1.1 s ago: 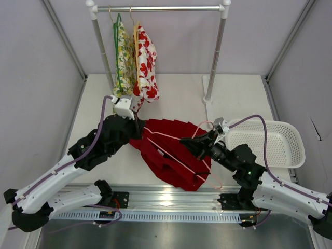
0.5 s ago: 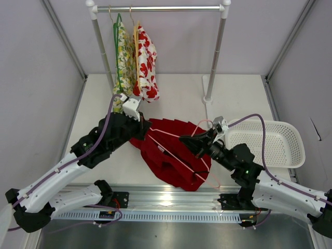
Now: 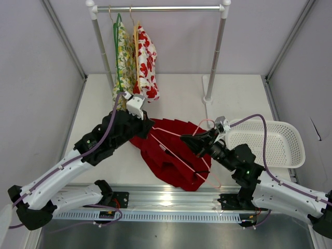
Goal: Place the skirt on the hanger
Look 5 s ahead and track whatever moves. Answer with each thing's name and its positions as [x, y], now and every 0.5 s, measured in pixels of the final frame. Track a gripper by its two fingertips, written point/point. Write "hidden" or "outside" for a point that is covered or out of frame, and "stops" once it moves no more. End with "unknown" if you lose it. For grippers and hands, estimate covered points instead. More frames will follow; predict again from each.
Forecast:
dark red skirt: [174, 153] [174, 153] [174, 153] [173, 153] [172, 153] [165, 153] [164, 152] [164, 149] [167, 149] [168, 150] [171, 157]
pink wire hanger: [185, 148] [186, 147] [186, 147] [185, 146] [185, 143] [186, 138] [187, 133] [189, 128] [188, 125] [186, 124] [181, 131]
robot's left gripper: [154, 122]/[154, 122] [154, 119]/[158, 122] [148, 116]/[154, 118] [148, 114]/[151, 115] [153, 114]/[154, 114] [155, 106]/[155, 106] [155, 96]/[160, 99] [158, 92]/[163, 95] [164, 95]/[166, 96] [155, 93]/[164, 100] [137, 85]/[153, 105]
robot's right gripper: [181, 136]/[181, 136] [183, 135]/[183, 135] [183, 135]/[183, 135] [183, 135]/[183, 135] [183, 132]/[183, 132] [187, 128]/[187, 128] [190, 121]/[190, 121] [190, 117]/[190, 117] [187, 113]/[187, 113] [183, 111]/[183, 111] [172, 125]/[172, 125]

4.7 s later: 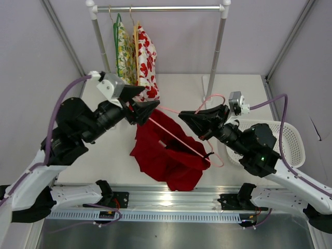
dark red skirt: [169, 150] [173, 162] [175, 164] [176, 163] [178, 161] [179, 155] [170, 119] [168, 90] [171, 81] [172, 84] [172, 84]
pink wire hanger: [184, 123] [178, 139] [178, 139] [180, 135] [179, 129] [175, 115] [168, 77] [164, 48] [166, 39] [169, 42] [169, 45]
robot's left gripper: [144, 87]/[159, 100] [153, 100]/[162, 122] [167, 124]/[171, 144] [173, 135]/[173, 137] [175, 131]/[175, 131] [174, 116]/[174, 116] [162, 77]/[162, 77] [161, 44]/[161, 44] [165, 36]/[165, 36] [169, 43]/[169, 43] [159, 45]/[175, 47]
robot's right gripper: [180, 112]/[180, 112] [169, 132]/[169, 132] [174, 128]/[174, 128] [173, 129]/[173, 129] [174, 128]/[176, 120] [189, 110]/[204, 101] [209, 89]/[229, 90] [209, 89]/[230, 90] [207, 91]/[227, 92] [202, 95]/[222, 95] [202, 97]/[221, 97]

